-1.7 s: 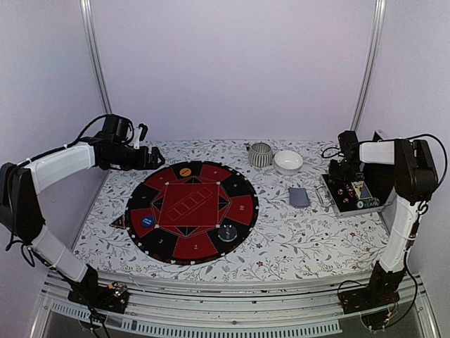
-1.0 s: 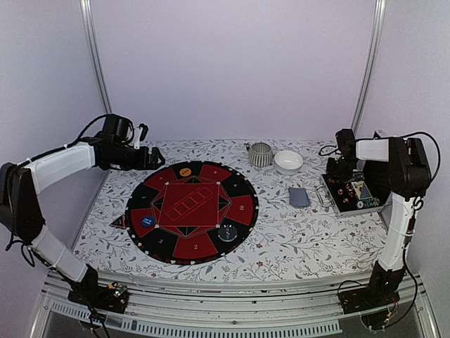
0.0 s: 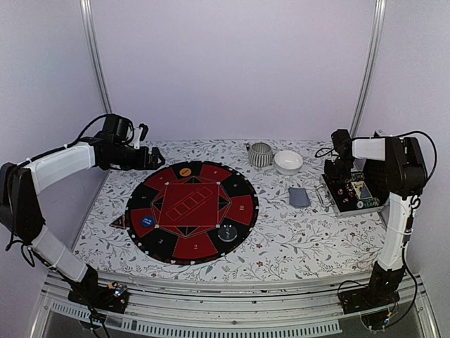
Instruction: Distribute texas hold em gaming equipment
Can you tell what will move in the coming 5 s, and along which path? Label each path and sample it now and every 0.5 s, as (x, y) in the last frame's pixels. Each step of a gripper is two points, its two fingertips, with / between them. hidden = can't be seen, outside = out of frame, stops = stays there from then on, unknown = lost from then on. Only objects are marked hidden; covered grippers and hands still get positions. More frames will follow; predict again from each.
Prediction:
black and white poker chip stack: (333, 180) (336, 173) (309, 164) (244, 164) (231, 172) (219, 180) (210, 184) (202, 178) hidden hidden hidden
robot's left gripper: (144, 164)/(164, 162) (144, 164)/(164, 162) (150, 159)/(170, 161) (201, 171)/(211, 208) (206, 176)/(215, 208) (210, 176)/(217, 197) (211, 178)/(215, 189) (204, 175)/(209, 185) (145, 169)/(154, 171) (139, 202)/(147, 201) (139, 206)/(148, 204)
robot's right gripper: (329, 178)/(334, 179) (330, 178)/(334, 178) (329, 153)/(333, 153) (234, 164)/(237, 164) (205, 185)/(207, 186) (204, 185)/(206, 185) (204, 184)/(206, 185) (211, 171)/(224, 174) (244, 157)/(260, 160) (247, 163)/(264, 163) (248, 162)/(264, 162)

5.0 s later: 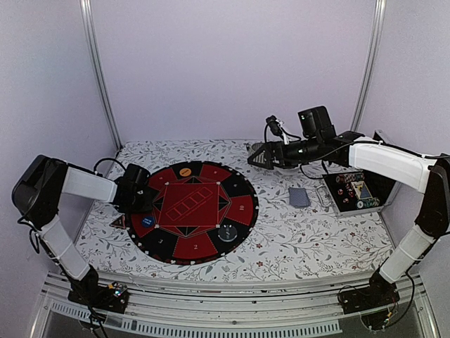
robot's left gripper: (139, 206)/(148, 205) (139, 208)/(148, 207) (138, 210)/(149, 207) (134, 210)/(151, 207) (126, 169)/(152, 166) (125, 154)/(151, 155) (134, 156)/(159, 162) (134, 156)/(159, 161) (135, 156)/(160, 161) (137, 157)/(161, 162) (139, 159)/(162, 164)
robot's right gripper: (248, 162)/(264, 162) (248, 162)/(264, 163) (249, 157)/(265, 158) (252, 154)/(268, 155) (310, 135)/(330, 138) (329, 166)/(341, 166) (335, 176)/(345, 175) stops

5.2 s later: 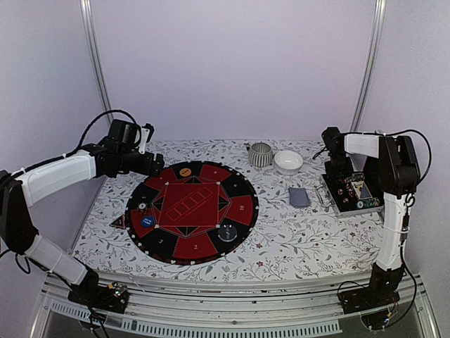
black and white poker chip stack: (338, 179) (338, 179) (338, 179) (340, 171) (266, 173) (201, 177) (197, 183) stops
robot's left gripper: (139, 159)/(163, 165) (140, 161)/(164, 166) (140, 161)/(163, 166) (142, 159)/(164, 165) (169, 152)/(186, 180) (189, 166)/(201, 201) (191, 172)/(201, 196) (196, 179)/(201, 191) (195, 179)/(201, 192) (196, 175)/(203, 188) (196, 176)/(202, 188)
robot's right gripper: (334, 178)/(344, 176) (333, 180)/(342, 178) (336, 181)/(341, 180) (337, 171)/(341, 170) (255, 146)/(258, 146) (198, 181)/(199, 182) (191, 188)/(192, 188) stops

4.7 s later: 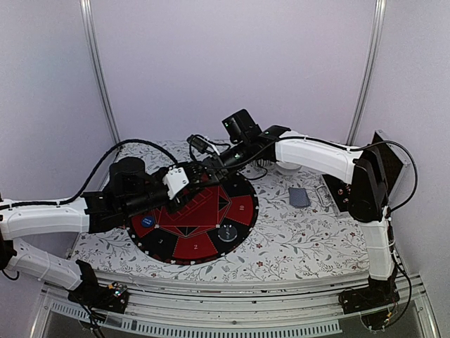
black and white poker chip stack: (195, 184) (196, 183) (197, 182) (194, 182) (193, 179) (195, 221) (195, 239) stops
black and white poker chip stack: hidden hidden hidden (343, 179) (343, 179) (238, 169) (192, 167) hidden hidden hidden hidden
robot's left gripper: (196, 174)/(203, 189) (197, 175)/(203, 187) (200, 177)/(206, 188) (198, 178)/(204, 189) (196, 176)/(202, 186) (199, 163)/(203, 175) (194, 163)/(200, 175) (185, 156)/(192, 162) (172, 161)/(179, 163) (169, 169)/(177, 170) (168, 170)/(176, 170)
robot's right gripper: (189, 186)/(191, 187) (191, 185)/(192, 186) (192, 184)/(195, 186) (195, 185)/(199, 189) (213, 160)/(221, 165) (207, 174)/(208, 175) (208, 156)/(209, 156) (218, 156)/(225, 159) (230, 155)/(240, 157) stops

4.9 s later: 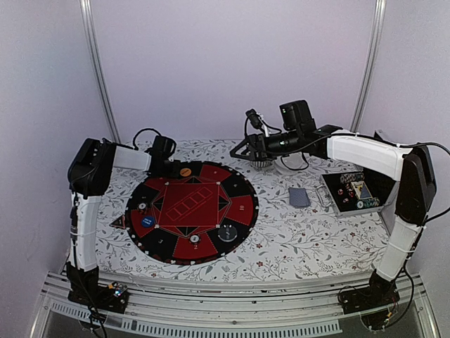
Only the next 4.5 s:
robot's left gripper: (168, 170)/(176, 170) (167, 170)/(177, 171) (160, 169)/(175, 170) (156, 135)/(173, 136) (136, 143)/(159, 147) (136, 156)/(159, 162) stops
robot's right gripper: (230, 155)/(241, 156) (230, 153)/(241, 154) (230, 151)/(241, 152) (280, 134)/(299, 136) (337, 172)/(349, 171) (340, 177)/(349, 176) (341, 176)/(349, 174) (339, 176)/(345, 175) (337, 180)/(345, 178) (342, 180)/(346, 179)

